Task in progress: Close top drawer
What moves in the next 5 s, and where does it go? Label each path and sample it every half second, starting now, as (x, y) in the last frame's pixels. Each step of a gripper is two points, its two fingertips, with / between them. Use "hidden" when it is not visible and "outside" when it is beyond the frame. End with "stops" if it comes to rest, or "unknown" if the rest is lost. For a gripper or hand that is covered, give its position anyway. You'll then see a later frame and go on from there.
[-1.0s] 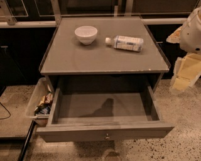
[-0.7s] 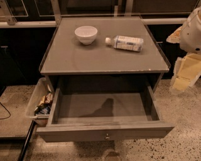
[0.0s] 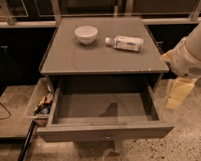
robot gripper with yellow fingers: (160, 58)/(170, 109) (155, 86)/(160, 117) (154, 101)/(156, 114) (154, 109)/(155, 112) (153, 112)/(154, 115) (149, 123)/(150, 127) (144, 131)/(145, 134) (139, 135)/(140, 138) (135, 136)/(136, 139) (135, 134)/(136, 142) (134, 130)/(139, 151)

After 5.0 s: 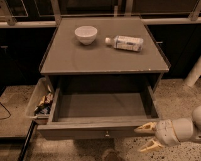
gray wooden top drawer: (105, 112) (105, 106) (105, 101) (104, 96) (104, 92) (104, 89) (104, 89) stops
robot gripper with yellow fingers: (134, 130)/(139, 151) (131, 122)/(134, 137) (128, 114)/(130, 123) (127, 107)/(128, 111) (129, 101)/(130, 103) (130, 100)/(131, 103) (130, 97)/(133, 113) (131, 91)/(140, 122) (133, 89)/(142, 124) (140, 94)/(152, 135) (146, 81)/(161, 127)

